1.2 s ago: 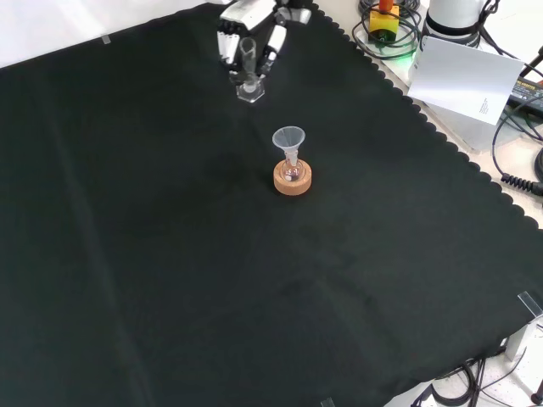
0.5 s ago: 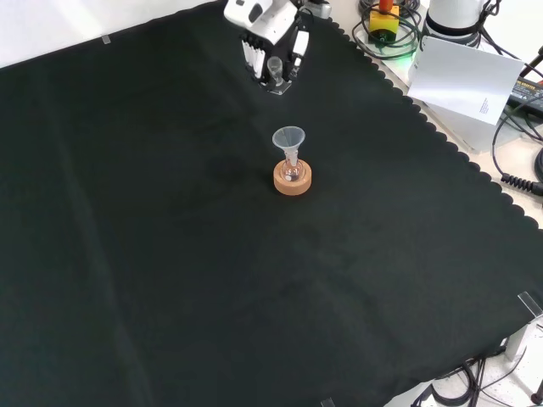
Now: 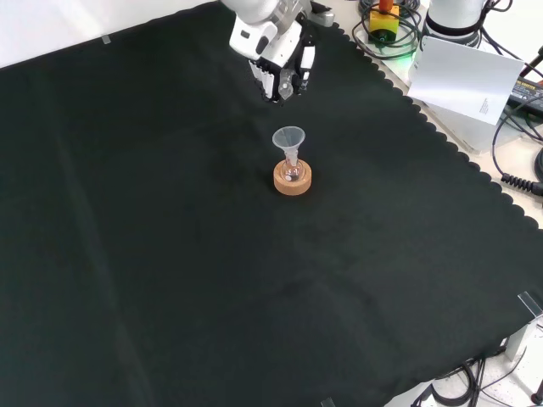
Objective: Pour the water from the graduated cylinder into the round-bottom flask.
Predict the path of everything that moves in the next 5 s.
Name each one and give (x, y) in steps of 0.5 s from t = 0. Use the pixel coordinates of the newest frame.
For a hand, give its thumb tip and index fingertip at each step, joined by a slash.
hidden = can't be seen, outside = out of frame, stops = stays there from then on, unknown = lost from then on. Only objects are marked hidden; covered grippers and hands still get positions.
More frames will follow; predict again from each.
clear graduated cylinder: (286, 83) (287, 83) (289, 86) (290, 90) (292, 93) (290, 94) (289, 93) (288, 93) (289, 93) (292, 96) (293, 96)
white five-fingered robot hand: (299, 87)/(277, 98) (298, 86)/(277, 96) (301, 88)/(279, 99) (302, 92)/(281, 103) (303, 95)/(283, 107) (301, 97)/(281, 109) (300, 95)/(280, 107) (300, 94)/(279, 106) (300, 94)/(280, 106) (303, 96)/(283, 109) (304, 96)/(284, 108)

